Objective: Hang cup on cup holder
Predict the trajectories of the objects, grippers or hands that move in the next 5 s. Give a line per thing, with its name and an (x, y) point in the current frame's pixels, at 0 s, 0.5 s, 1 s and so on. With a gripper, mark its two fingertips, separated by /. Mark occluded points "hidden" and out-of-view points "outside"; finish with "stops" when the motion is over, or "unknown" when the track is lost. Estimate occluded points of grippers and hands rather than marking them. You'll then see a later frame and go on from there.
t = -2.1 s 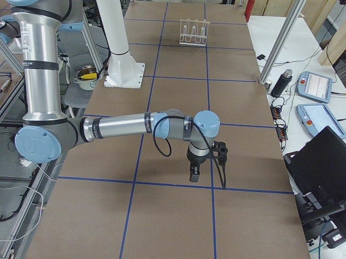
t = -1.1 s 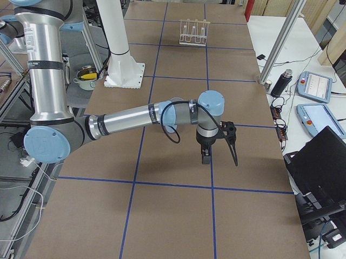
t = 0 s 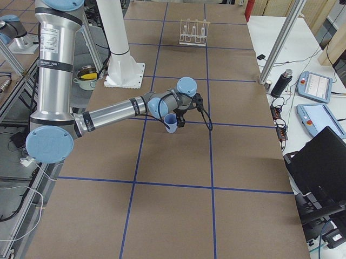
light blue cup: (171, 123) (171, 123) (171, 123) (171, 123) (171, 122) (171, 121) (171, 121) hidden hidden (184, 50) (178, 43)
robot's left gripper: outside outside outside outside outside outside outside outside (203, 5)/(203, 7) (203, 14)/(206, 12) (201, 18)/(205, 13)
robot's right gripper: (174, 109)/(177, 124) (167, 112)/(170, 126) (168, 118)/(172, 132) (170, 121)/(173, 135) (170, 122)/(173, 135) (169, 124)/(171, 131) (171, 122)/(171, 123) (179, 99)/(179, 99) (187, 73)/(187, 74) (184, 58)/(184, 58) (178, 48)/(178, 49)

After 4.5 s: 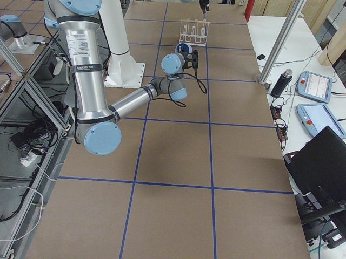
light blue cup: (184, 50) (178, 43) (171, 35) (168, 30) (167, 26) (165, 23) stops
robot's left gripper: (203, 15)/(206, 12) (201, 18)/(205, 12) (188, 27)/(191, 16) (176, 25)/(181, 12) (170, 27)/(175, 14) (166, 28)/(171, 15) (164, 27)/(169, 13) (164, 26)/(169, 13) stops
robot's right gripper: (183, 57)/(183, 57) (177, 48)/(177, 49) (171, 41)/(171, 42) (168, 38)/(168, 38) (166, 32)/(166, 32) (166, 29)/(166, 30) (165, 29)/(165, 30) (165, 30)/(165, 30) (165, 29)/(165, 30) (165, 29)/(165, 30) (164, 23)/(166, 35)

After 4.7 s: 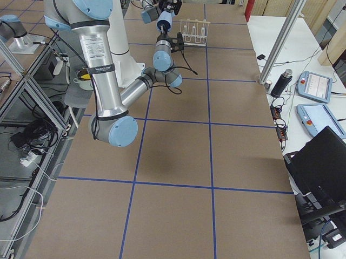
light blue cup: (165, 21) (165, 21) (166, 21) (169, 22) (184, 26) (196, 25) (203, 18) (209, 13) (209, 14) (209, 16) (207, 19)
robot's left gripper: (163, 24)/(167, 14) (163, 23)/(166, 13) (160, 23)/(164, 13) (166, 22)/(169, 12) (180, 25)/(183, 16) (196, 24)/(198, 20) (204, 14)/(206, 13) (207, 7)/(209, 8) (208, 6)/(208, 9) (208, 10)/(208, 14) (206, 13)/(206, 17)
robot's right gripper: (165, 29)/(165, 30) (164, 22)/(167, 37) (168, 26)/(171, 41) (179, 37)/(182, 53) (197, 63)/(200, 80) (217, 92)/(220, 109) (227, 118)/(232, 135) (223, 135)/(229, 151) (216, 137)/(221, 153) (214, 137)/(218, 154) (213, 137)/(217, 154)

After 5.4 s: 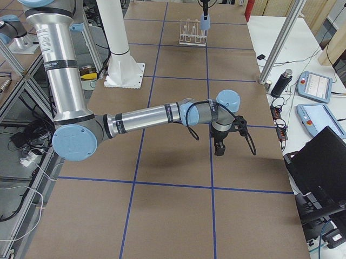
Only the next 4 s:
light blue cup: (205, 22) (204, 25) (203, 28) (202, 32) (201, 35) stops
robot's left gripper: (204, 16)/(204, 20) (204, 18)/(204, 23) (202, 21)/(202, 26) (204, 16)/(204, 23) (208, 2)/(207, 9) outside/(202, 2) outside/(196, 2) outside/(194, 1) outside
robot's right gripper: (212, 137)/(216, 154) (211, 137)/(215, 153) (210, 136)/(214, 152) (204, 140)/(207, 156) (204, 146)/(207, 162) (204, 150)/(206, 166) (201, 156)/(202, 174) (199, 161)/(198, 179) (198, 161)/(197, 180)

